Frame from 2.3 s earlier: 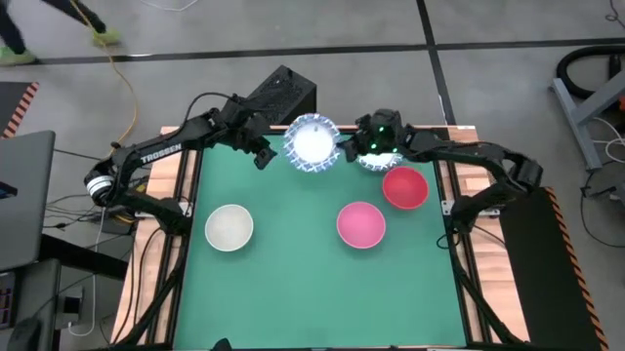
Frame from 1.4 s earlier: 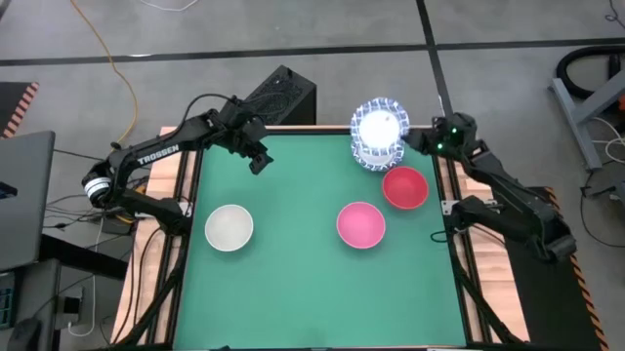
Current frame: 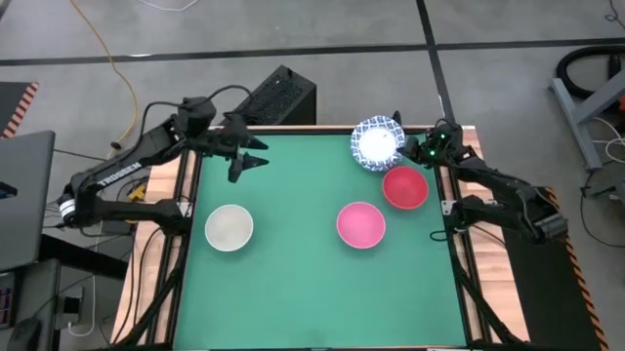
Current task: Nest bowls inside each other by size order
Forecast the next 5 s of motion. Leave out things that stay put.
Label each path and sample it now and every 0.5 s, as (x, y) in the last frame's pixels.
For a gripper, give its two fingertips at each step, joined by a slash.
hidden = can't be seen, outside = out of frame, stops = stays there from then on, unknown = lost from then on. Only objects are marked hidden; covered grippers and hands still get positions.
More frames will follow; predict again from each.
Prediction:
robot's left gripper: (268, 147)/(268, 160) (265, 147)/(266, 160) (265, 147)/(266, 160) (265, 147)/(266, 160) (264, 148)/(265, 160) (264, 148)/(265, 160) (263, 150)/(264, 163) (261, 154)/(262, 166) stops
robot's right gripper: (397, 148)/(397, 148) (397, 147)/(397, 147) (401, 151)/(401, 151) (401, 155)/(401, 155) (401, 155)/(402, 156) (398, 151)/(402, 155) (398, 151)/(403, 156) (402, 156)/(409, 159) (400, 156)/(408, 155) (411, 177)/(419, 174) (417, 172)/(427, 170)

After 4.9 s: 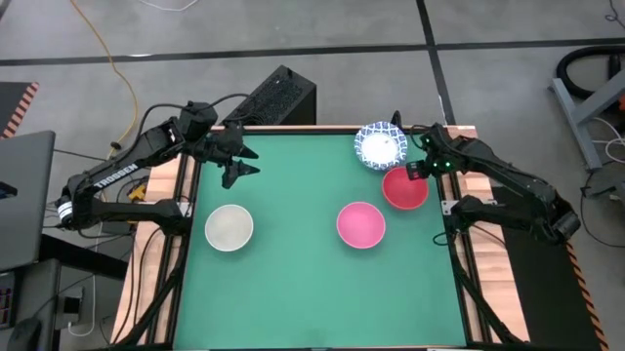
red bowl: (405, 187) (405, 187) (404, 188) (400, 187) (393, 172) (383, 147) stops
robot's right gripper: (417, 172)/(426, 170) (418, 180)/(427, 179) (417, 183)/(423, 182) (417, 189)/(418, 189) (411, 173)/(411, 173) (399, 144)/(399, 144) (396, 135)/(397, 135) (398, 140)/(399, 140) (396, 145)/(398, 145) stops

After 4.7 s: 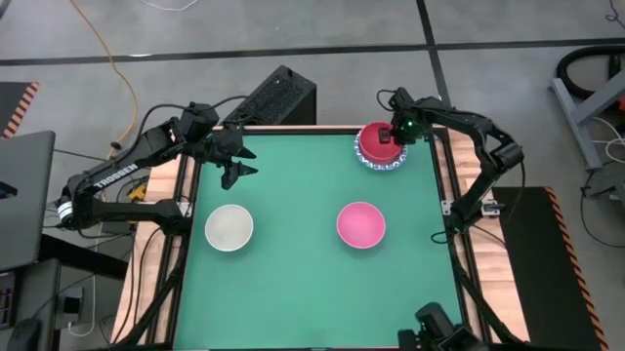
pink bowl: (361, 225) (361, 225) (361, 225) (361, 225) (361, 225) (362, 224) (363, 223) (363, 221) (357, 218) (350, 215) (346, 210)
robot's left gripper: (256, 157)/(257, 170) (256, 157)/(257, 170) (255, 159)/(256, 171) (255, 159)/(257, 171) (254, 159)/(256, 171) (254, 160)/(256, 172) (254, 160)/(256, 172) (254, 160)/(256, 172) (254, 160)/(257, 172) (261, 169)/(263, 180) (269, 176)/(269, 187)
robot's right gripper: (396, 145)/(399, 145) (390, 141)/(396, 140) (390, 126)/(402, 124) (391, 146)/(403, 142) (376, 180)/(386, 171) (381, 208)/(391, 199) (373, 211)/(383, 203) (373, 216)/(378, 212) (369, 213)/(370, 213) (358, 208)/(359, 208) (353, 201)/(353, 201)

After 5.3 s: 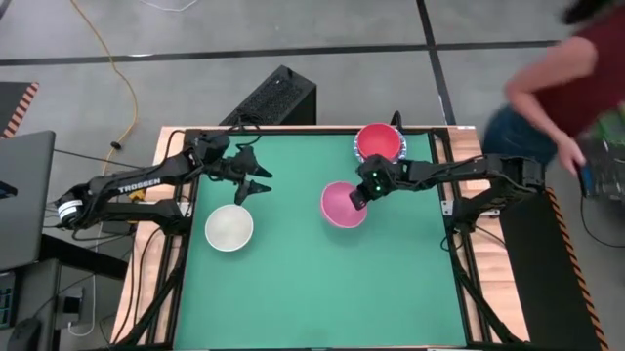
pink bowl: (344, 205) (341, 181) (358, 152) (372, 129) (378, 134) (382, 138) stops
robot's left gripper: (272, 176)/(272, 188) (272, 183)/(271, 194) (272, 184)/(270, 196) (272, 183)/(271, 195) (272, 184)/(271, 195) (272, 181)/(271, 193) (272, 181)/(271, 193) (272, 181)/(271, 193) (268, 177)/(268, 190) (250, 193)/(253, 207) (241, 195)/(242, 209)
robot's right gripper: (349, 196)/(350, 196) (347, 172)/(347, 172) (364, 135)/(365, 135) (382, 124)/(382, 124) (387, 129)/(387, 129) (396, 133)/(397, 133) (394, 137)/(398, 137) (394, 131)/(397, 130) (394, 118)/(402, 116) (402, 130)/(410, 127) (397, 138)/(404, 134)

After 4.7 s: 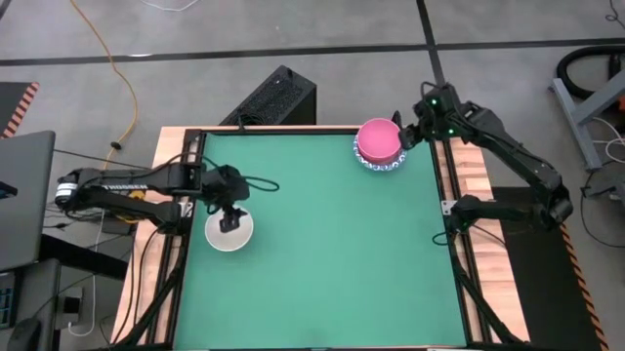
white bowl: (228, 228) (228, 228) (228, 228) (246, 227) (278, 210) (298, 180) (308, 156) (312, 146) (316, 136) (318, 132) (320, 130)
robot's left gripper: (245, 200)/(247, 213) (239, 196)/(239, 210) (238, 205)/(238, 217) (243, 212)/(243, 212) (277, 193)/(277, 193) (290, 167)/(290, 167) (297, 142)/(297, 142) (300, 127)/(300, 127) (303, 119)/(303, 119) (307, 116)/(307, 116) (308, 116)/(308, 116)
robot's right gripper: (400, 134)/(408, 130) (397, 138)/(404, 134) (397, 139)/(404, 134) (397, 139)/(405, 135) (386, 146)/(394, 142) (349, 160)/(355, 155) (338, 156)/(347, 150) (339, 155)/(348, 149) (336, 146)/(346, 140) (338, 137)/(347, 131) (338, 127)/(347, 123)

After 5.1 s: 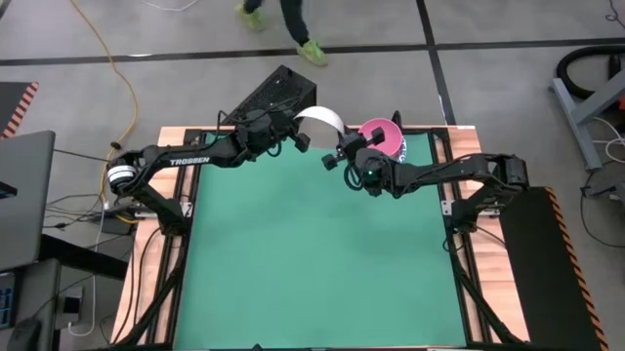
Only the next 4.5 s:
white bowl: (320, 130) (324, 133) (323, 140) (345, 137) (379, 131) (384, 126) (381, 125) (381, 127) (382, 131) (380, 136)
robot's left gripper: (308, 116)/(308, 116) (309, 122)/(314, 130) (302, 124)/(311, 140) (290, 124)/(299, 141) (282, 130)/(290, 147) (280, 143)/(286, 161) (279, 146)/(285, 163) (276, 150)/(281, 167) stops
robot's right gripper: (341, 125)/(347, 122) (346, 123)/(346, 122) (343, 128)/(344, 128) (360, 124)/(360, 123) (395, 121)/(395, 121) (396, 127)/(396, 127) (394, 120)/(394, 120) (396, 125)/(396, 125) (397, 133)/(398, 133) (395, 135)/(396, 135)

